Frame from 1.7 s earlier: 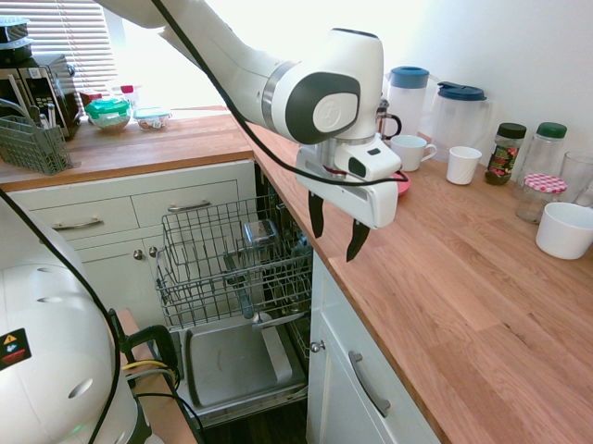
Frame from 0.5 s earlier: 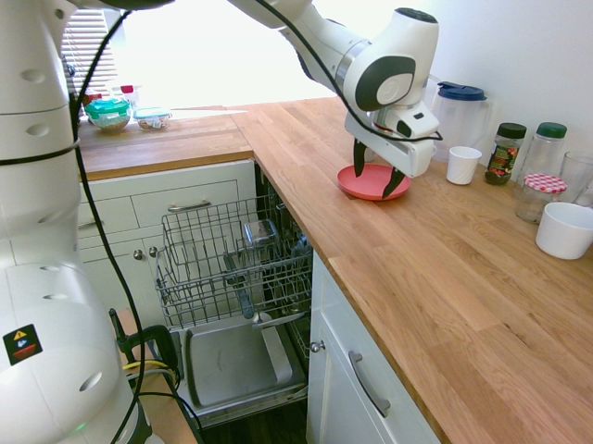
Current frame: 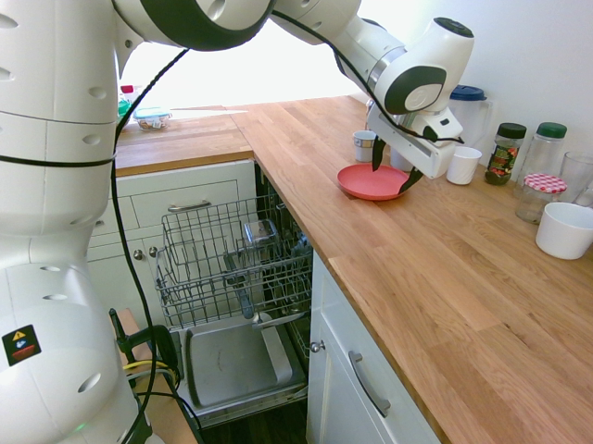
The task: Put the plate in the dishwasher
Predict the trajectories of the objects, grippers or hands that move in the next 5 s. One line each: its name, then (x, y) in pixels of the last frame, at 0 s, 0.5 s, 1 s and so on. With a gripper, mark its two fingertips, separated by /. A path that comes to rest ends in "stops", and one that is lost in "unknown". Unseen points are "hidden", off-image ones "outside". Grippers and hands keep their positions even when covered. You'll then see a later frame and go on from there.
red plate: (373, 182) (373, 182) (373, 182) (373, 182) (373, 182) (373, 181) (365, 169) (347, 140) (330, 110) (299, 104) (276, 109)
gripper: (402, 192)/(378, 171) (411, 202)/(388, 179) (415, 205)/(393, 181) (409, 203)/(388, 180) (406, 205)/(385, 181) (400, 202)/(387, 187) (395, 200)/(390, 194) (401, 174)/(401, 174) (373, 106)/(373, 106) (321, 79)/(321, 79) (276, 81)/(276, 81)

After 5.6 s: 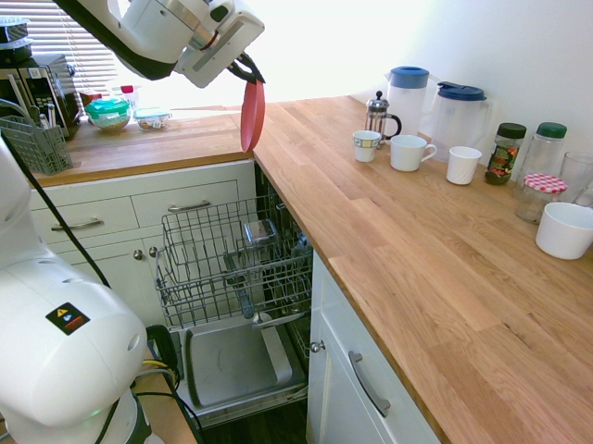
red plate: (252, 115) (241, 145) (229, 176) (222, 199) (223, 209) (221, 220) (218, 227) (216, 232) (214, 236) (210, 238) (206, 241)
gripper: (261, 81)/(261, 81) (240, 106)/(240, 106) (223, 152)/(223, 152) (222, 167)/(222, 167) (221, 181)/(221, 181) (222, 191)/(222, 191) (215, 198)/(215, 198) (212, 202)/(212, 202) (211, 205)/(211, 205) (209, 205)/(207, 208) (203, 199)/(194, 209)

